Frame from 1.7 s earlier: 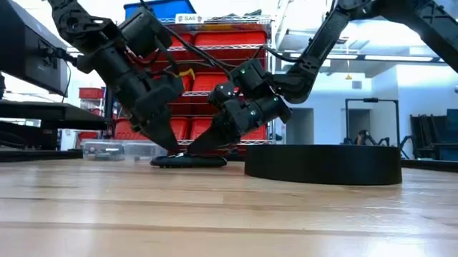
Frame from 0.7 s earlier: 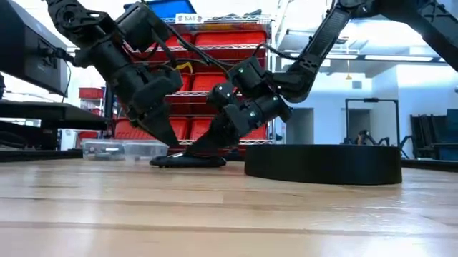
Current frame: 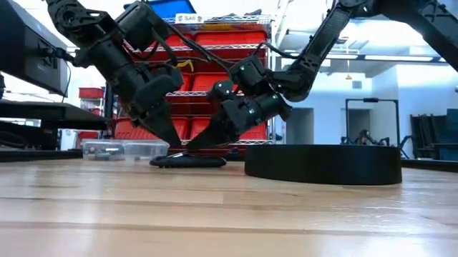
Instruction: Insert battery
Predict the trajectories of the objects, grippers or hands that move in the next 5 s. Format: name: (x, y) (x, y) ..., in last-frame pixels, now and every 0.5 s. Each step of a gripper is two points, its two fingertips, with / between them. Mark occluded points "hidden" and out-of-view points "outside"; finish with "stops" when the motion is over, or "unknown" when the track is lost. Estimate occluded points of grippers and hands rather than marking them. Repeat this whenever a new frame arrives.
right gripper: (186, 150)/(185, 147) (182, 153)/(181, 150) (179, 155)/(177, 153) (178, 156)/(177, 154) (183, 153)/(181, 151) (185, 152)/(183, 150) (185, 151)/(184, 149) (194, 144)/(192, 141) (190, 152)/(188, 149) (184, 151)/(183, 149) (182, 151)/(181, 149)

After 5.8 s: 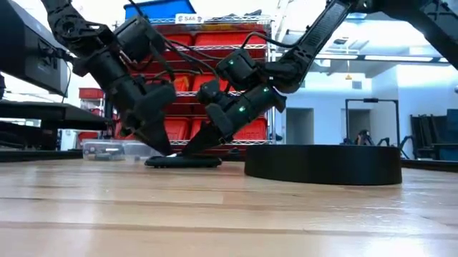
left gripper: (170, 156)/(173, 153) (177, 155)/(180, 153) (180, 145)/(182, 144) (176, 100)/(178, 98) (164, 49)/(167, 46) (149, 71)/(153, 69) (148, 110)/(154, 108) (140, 143)/(147, 141) (134, 155)/(142, 154) (133, 159)/(139, 158) (134, 155)/(138, 155)
right gripper: (182, 155)/(180, 153) (183, 155)/(182, 153) (186, 139)/(185, 136) (207, 83)/(205, 80) (241, 24)/(239, 21) (251, 48)/(249, 44) (267, 72)/(265, 69) (278, 82)/(275, 79) (282, 86)/(279, 83) stops

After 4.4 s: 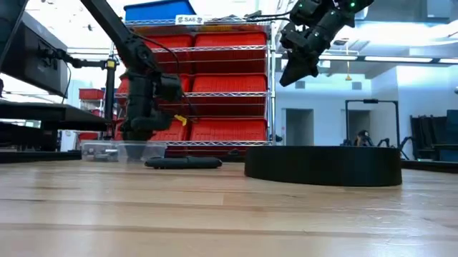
small silver battery: (135, 159) (135, 159) (138, 140) (162, 85) hidden hidden hidden hidden hidden hidden hidden
left gripper: (132, 159)/(139, 158) (133, 159)/(137, 158) (136, 140)/(141, 139) (160, 86)/(165, 84) (202, 18)/(206, 16) outside outside outside outside outside (198, 1)/(205, 0)
right gripper: (283, 86)/(279, 83) (283, 86)/(279, 83) (283, 86)/(279, 83) (275, 79)/(272, 76) (250, 36)/(248, 33) outside outside outside outside outside (212, 2)/(209, 0)

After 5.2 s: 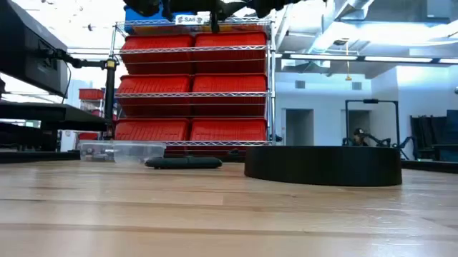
black remote control: (183, 162) (183, 162) (183, 162) (183, 162) (184, 161) (187, 161) (190, 161) (193, 161) (197, 161) stops
small silver battery: hidden hidden (226, 60) (200, 105) (185, 143) (180, 151) (181, 151) (186, 152) (185, 142) (181, 128) (179, 125)
left gripper: (198, 1)/(205, 0) (170, 43)/(178, 40) (145, 88)/(153, 82) (130, 140)/(137, 136) (141, 163)/(148, 160) (147, 166)/(156, 163) (148, 166)/(156, 163) (149, 166)/(155, 162) (158, 148)/(165, 143) (171, 126)/(179, 118) (173, 126)/(177, 122)
right gripper: (212, 2)/(209, 0) (225, 32)/(222, 29) (231, 65)/(228, 61) (206, 109)/(203, 105) (193, 145)/(190, 141) (189, 154)/(186, 150) (190, 155)/(187, 151) (195, 155)/(192, 151) (195, 146)/(192, 142) (191, 133)/(188, 129) (188, 130)/(186, 126)

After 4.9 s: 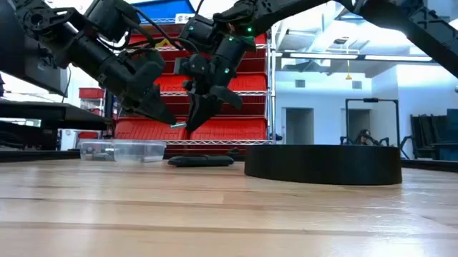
small silver battery: (180, 125) (178, 126) (176, 127) (186, 130) (190, 138) (193, 146) (196, 152) stops
left gripper: (173, 125)/(177, 121) (171, 128)/(175, 126) (170, 131)/(173, 128) (170, 123)/(173, 119) (167, 131)/(171, 128) (164, 140)/(168, 137) (163, 147)/(166, 144) (165, 145)/(168, 142) (165, 144)/(169, 141) (165, 144)/(169, 141) (169, 140)/(173, 137)
right gripper: (189, 131)/(186, 126) (187, 130)/(184, 125) (185, 129)/(182, 124) (194, 131)/(191, 127) (198, 139)/(195, 135) (202, 147)/(199, 142) (204, 153)/(201, 149) (203, 155)/(200, 151) (203, 156)/(200, 151) (203, 157)/(200, 152) (210, 143)/(204, 141)

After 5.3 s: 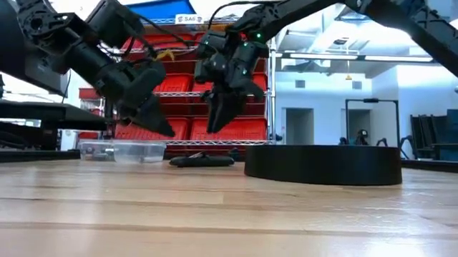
left gripper: (172, 137)/(175, 134) (172, 138)/(175, 136) (169, 141)/(172, 138) (169, 142)/(172, 139) (169, 142)/(172, 139) (170, 145)/(174, 142) (174, 154)/(178, 151) (177, 161)/(181, 157) stops
right gripper: (215, 133)/(208, 132) (210, 136)/(206, 134) (205, 141)/(202, 138) (204, 144)/(200, 141) (204, 150)/(200, 147) (204, 153)/(200, 151) (203, 149)/(199, 147) (202, 147)/(198, 144) (200, 148)/(197, 145) stops

